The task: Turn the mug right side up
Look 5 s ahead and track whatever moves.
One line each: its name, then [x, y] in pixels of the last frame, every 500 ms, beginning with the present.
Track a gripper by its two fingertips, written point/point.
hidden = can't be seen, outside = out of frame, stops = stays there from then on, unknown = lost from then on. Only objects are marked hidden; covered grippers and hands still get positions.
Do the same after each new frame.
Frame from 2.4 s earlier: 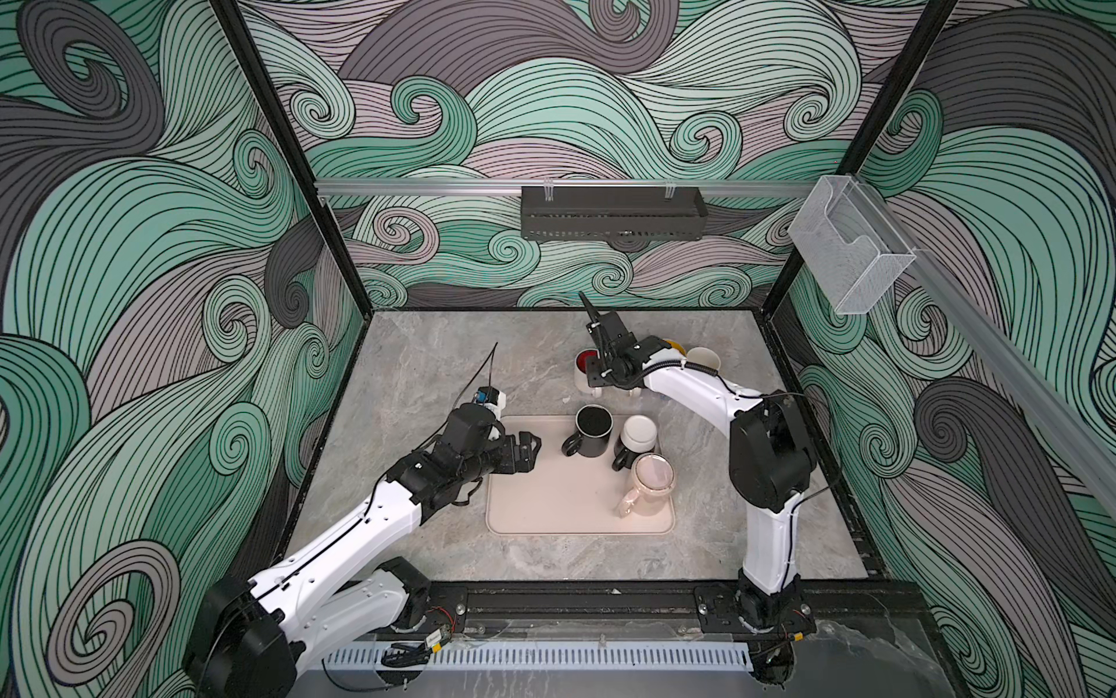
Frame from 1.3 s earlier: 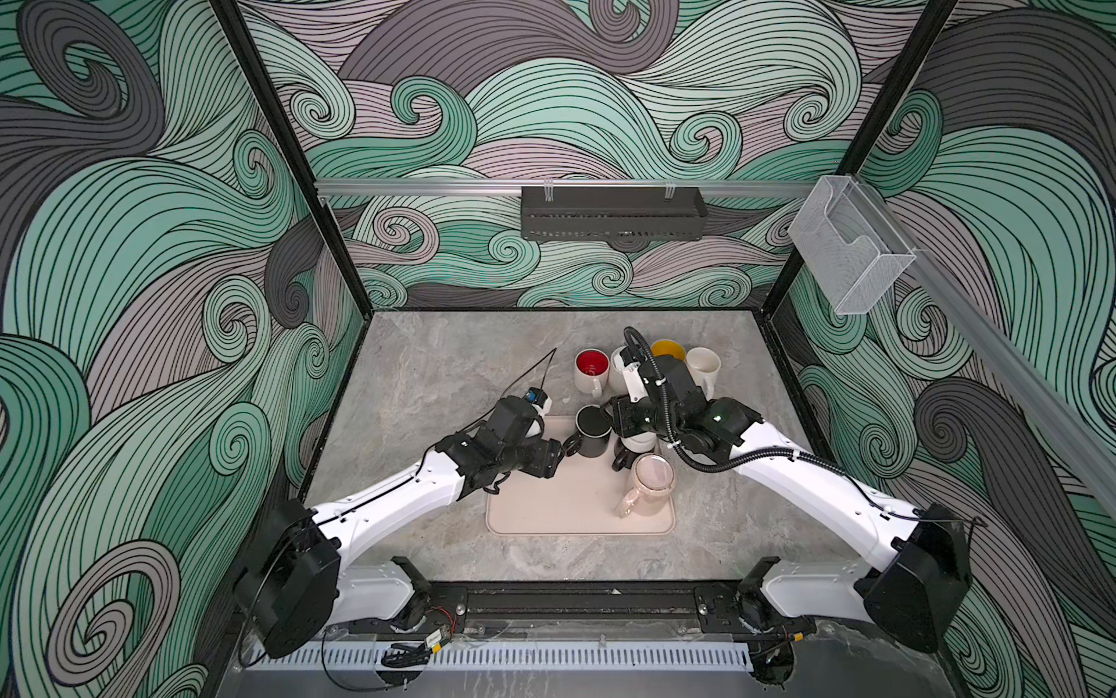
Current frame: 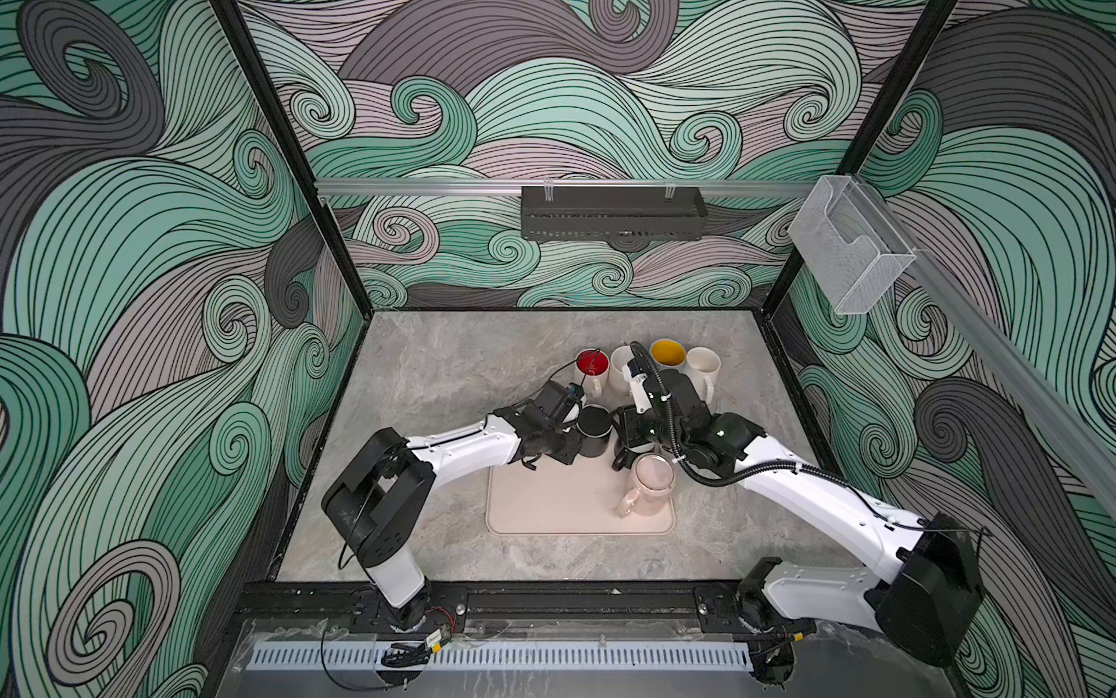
black mug: [591, 431] [591, 429] [591, 428] [591, 427] [590, 426] [589, 426] [571, 406] [555, 376] [552, 356] [556, 347] [560, 340]
robot's left gripper: [564, 440]/[581, 448] [567, 438]/[580, 445] [570, 437]/[579, 442] [571, 433]/[583, 441] [573, 436]/[581, 441] [573, 437]/[579, 441] [552, 429]/[558, 433] [538, 402]/[546, 406] [532, 373]/[538, 374] [542, 368]/[544, 366] [551, 366]/[551, 364]
robot's right gripper: [609, 417]/[625, 413] [609, 416]/[625, 412] [608, 417]/[624, 413] [608, 419]/[624, 415] [608, 417]/[624, 414] [609, 416]/[625, 413] [622, 408]/[638, 404] [623, 414]/[643, 410] [601, 401]/[614, 399] [585, 383]/[587, 387] [581, 377]/[581, 381]

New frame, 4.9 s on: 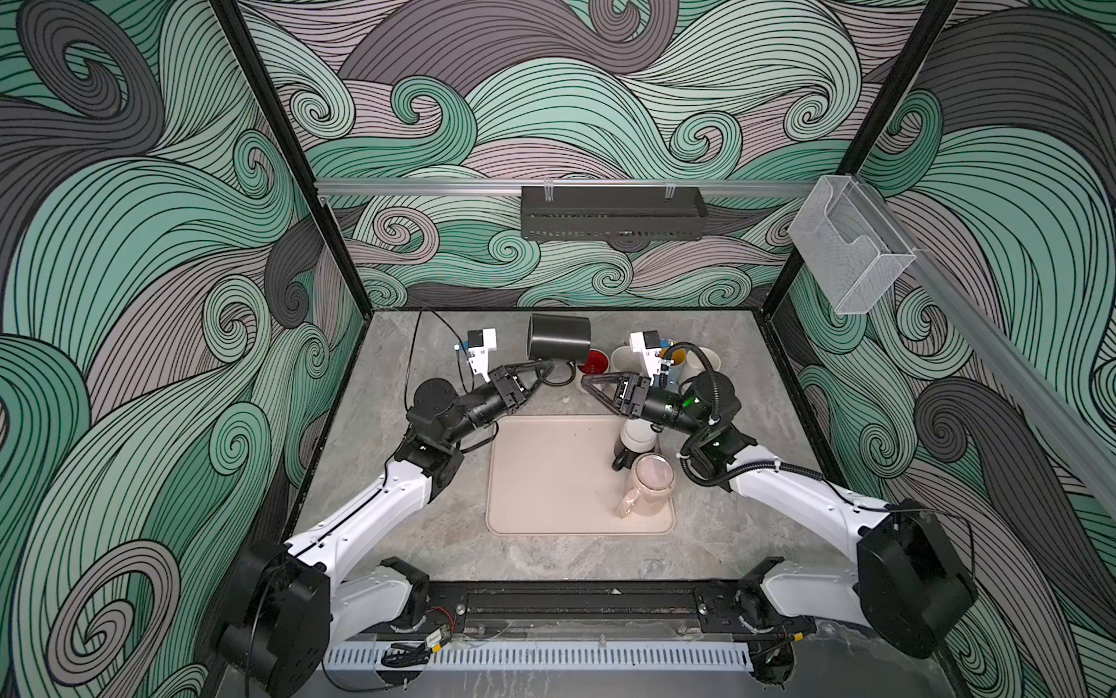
black mug: [560, 340] [561, 340] [568, 339] [568, 343] [570, 349] [567, 352] [562, 358] [556, 364] [556, 369] stops
robot's left gripper: [550, 366]/[551, 364] [554, 367]/[554, 365] [563, 368]/[563, 366] [559, 377]/[563, 372] [511, 393]/[538, 381] [501, 404]/[535, 398] [494, 410]/[528, 404] stops
robot's right gripper: [582, 379]/[582, 383] [572, 367]/[571, 371] [569, 363]/[567, 367] [568, 368]/[567, 369] [573, 371]/[574, 373] [565, 373]/[570, 374] [567, 383]/[573, 382] [560, 382]/[566, 381] stops

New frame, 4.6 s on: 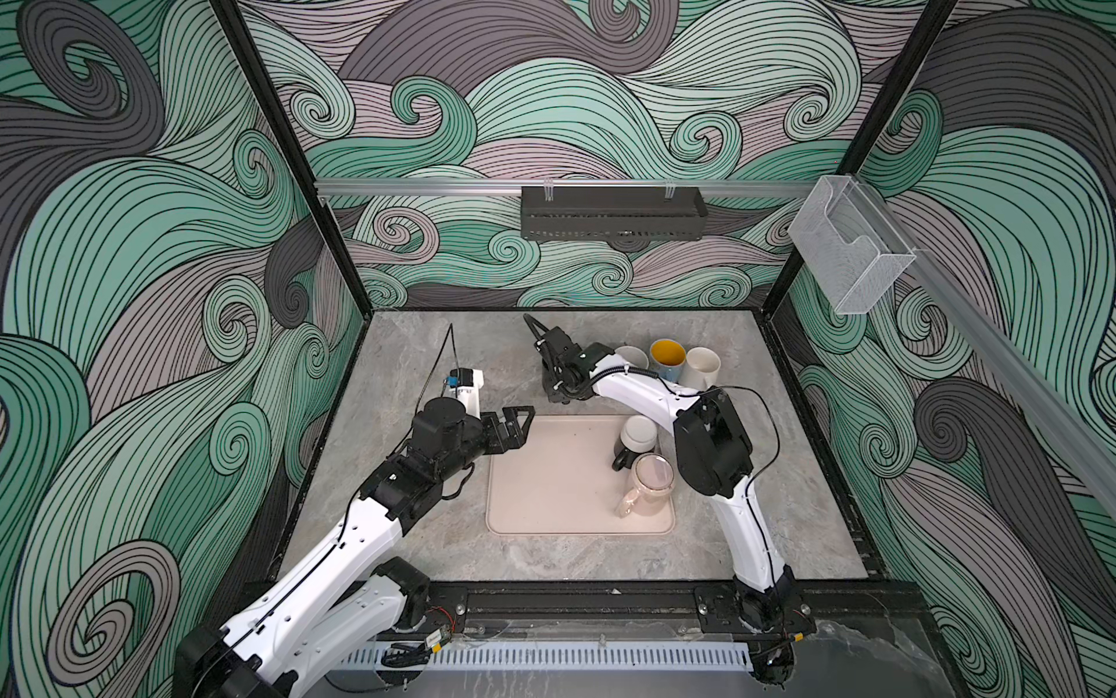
robot's left gripper: [498, 415]/[534, 411] [498, 416]/[534, 411] [499, 417]/[535, 412] [498, 418]/[534, 415] [506, 435]/[542, 435] [547, 460]/[581, 477] [597, 484]/[621, 510] [618, 494]/[641, 520] [626, 482]/[644, 503] [623, 483]/[638, 500] [626, 484]/[637, 496]
robot's right gripper: [562, 388]/[568, 387] [562, 390]/[568, 389] [557, 389]/[571, 386] [558, 376]/[579, 373] [571, 384]/[592, 380] [628, 408]/[650, 406] [652, 407]/[675, 409] [656, 417]/[679, 419] [662, 428]/[684, 430] stops

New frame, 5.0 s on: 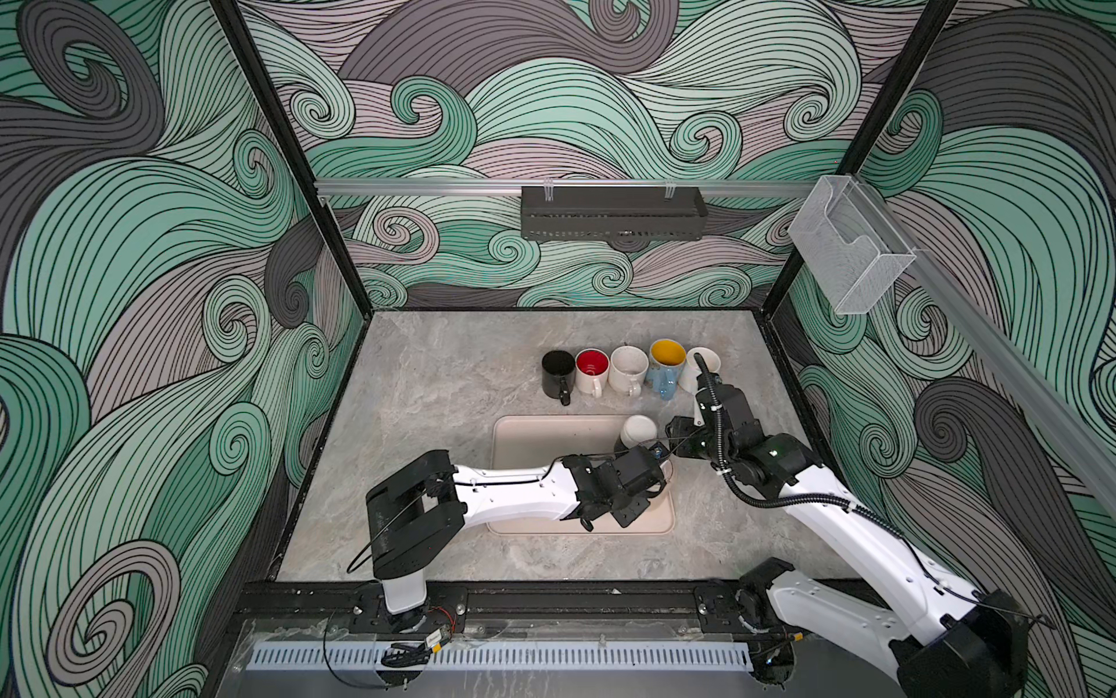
pink iridescent mug: [649, 485] [649, 485] [649, 485] [649, 485] [649, 484] [645, 476] [635, 457] [626, 437] [578, 396] [562, 368] [566, 359]
robot's left gripper: [626, 484]/[637, 496] [627, 485]/[634, 494] [626, 484]/[633, 492] [624, 484]/[631, 492] [624, 483]/[631, 491] [623, 483]/[630, 491] [618, 483]/[625, 491] [610, 461]/[618, 470] [545, 408]/[553, 410] [551, 392]/[553, 390] [554, 385]/[555, 384]
robot's right gripper: [667, 429]/[688, 431] [667, 430]/[689, 433] [667, 430]/[689, 433] [661, 437]/[681, 438] [672, 451]/[695, 451] [692, 448]/[717, 449] [696, 447]/[721, 448] [692, 438]/[716, 441] [650, 418]/[664, 421] [608, 411]/[610, 410] [585, 402]/[587, 401]

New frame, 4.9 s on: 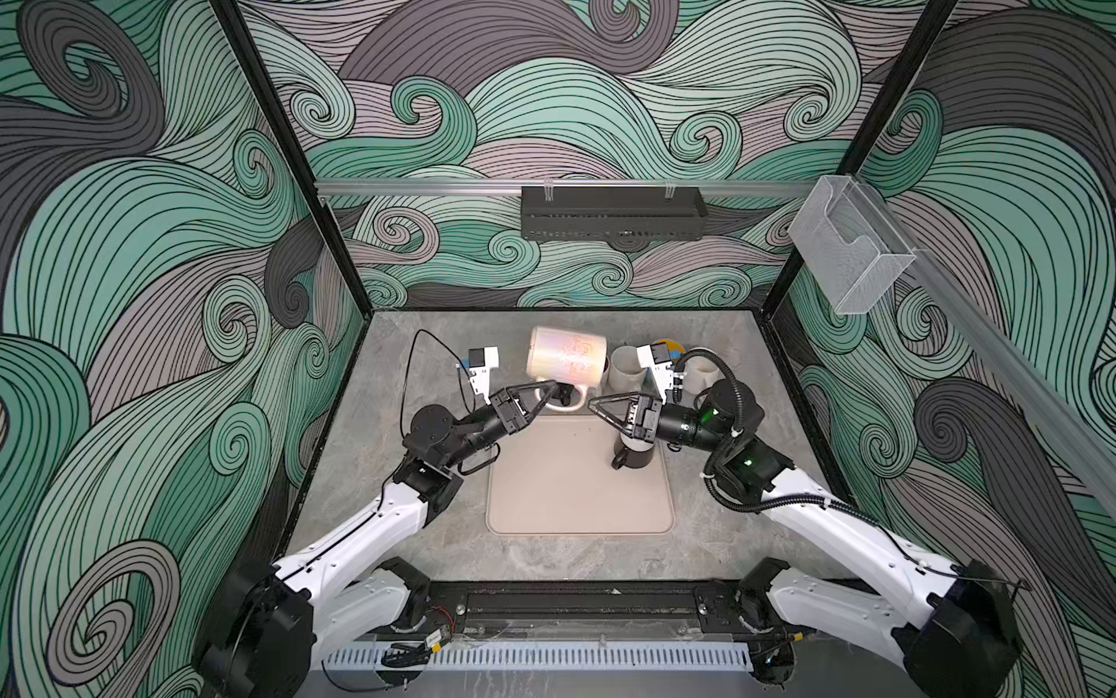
pink iridescent mug: [567, 359] [565, 356] [565, 352] [558, 347] [556, 351] [555, 340] [535, 343] [519, 352] [519, 364] stops
robot's left gripper: [554, 385]/[555, 384] [555, 386]/[556, 385] [556, 383]/[557, 381] [556, 381]/[556, 380] [554, 386]/[556, 384] [484, 407]/[516, 396] [447, 460]/[491, 447] [448, 474]/[491, 462] [453, 472]/[495, 459] [458, 469]/[499, 457] [461, 468]/[502, 456]
robot's right gripper: [588, 404]/[590, 404] [578, 392]/[580, 392] [570, 383]/[572, 384] [563, 373]/[564, 374] [560, 376]/[561, 376] [562, 364]/[566, 365] [540, 366]/[548, 365] [519, 364]/[527, 363] [519, 372]/[527, 371] [525, 380]/[533, 378] [525, 381]/[533, 380]

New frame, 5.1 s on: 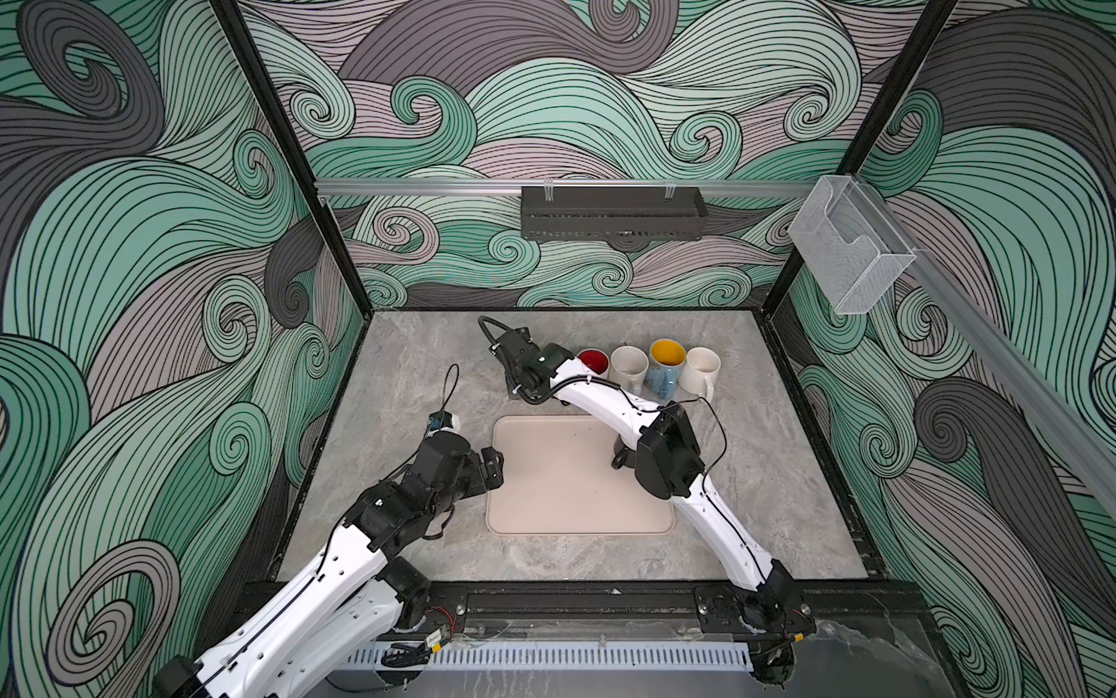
robot's left gripper: [461, 469]/[502, 458] [461, 470]/[502, 459] [461, 470]/[502, 459] [462, 469]/[504, 458] [463, 465]/[506, 455] [468, 458]/[510, 449] [475, 457]/[516, 448] stops
robot's right gripper: [525, 382]/[533, 381] [526, 386]/[533, 385] [525, 387]/[533, 386] [525, 391]/[543, 389] [541, 372]/[561, 372] [600, 404]/[621, 411] [607, 421]/[627, 430] [610, 431]/[628, 440] [615, 449]/[632, 457] [623, 457]/[634, 463] [624, 455]/[636, 460]

